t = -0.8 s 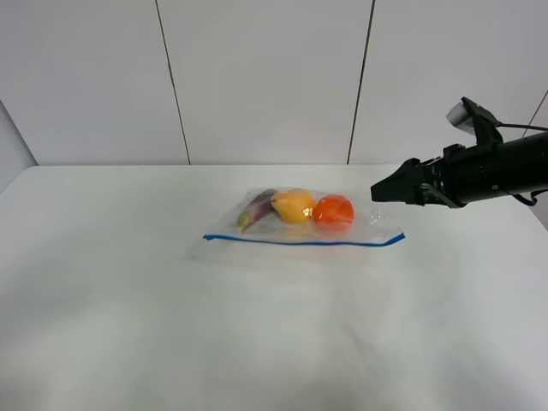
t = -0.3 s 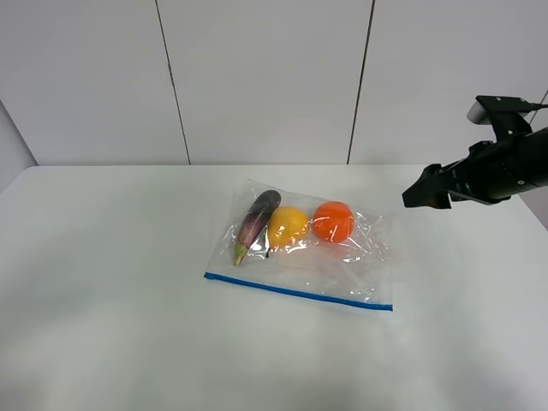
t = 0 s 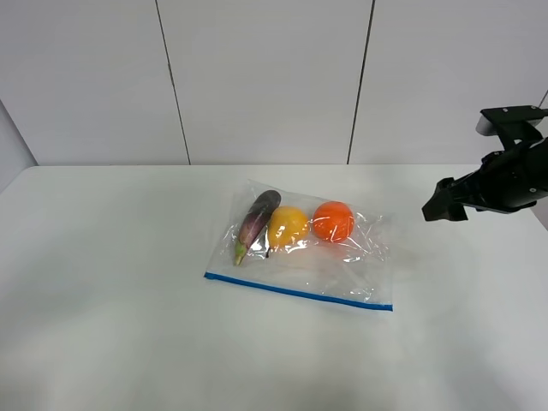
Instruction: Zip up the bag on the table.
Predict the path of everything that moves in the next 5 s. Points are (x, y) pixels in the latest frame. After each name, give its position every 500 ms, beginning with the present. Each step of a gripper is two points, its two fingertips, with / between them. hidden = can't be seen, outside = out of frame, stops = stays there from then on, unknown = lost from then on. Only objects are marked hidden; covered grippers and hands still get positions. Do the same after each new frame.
black robot gripper: (426, 217)/(423, 212) (461, 215)/(459, 211) (488, 201)/(486, 197) (507, 177)/(506, 171) (524, 160)/(524, 155) outside outside outside outside outside outside

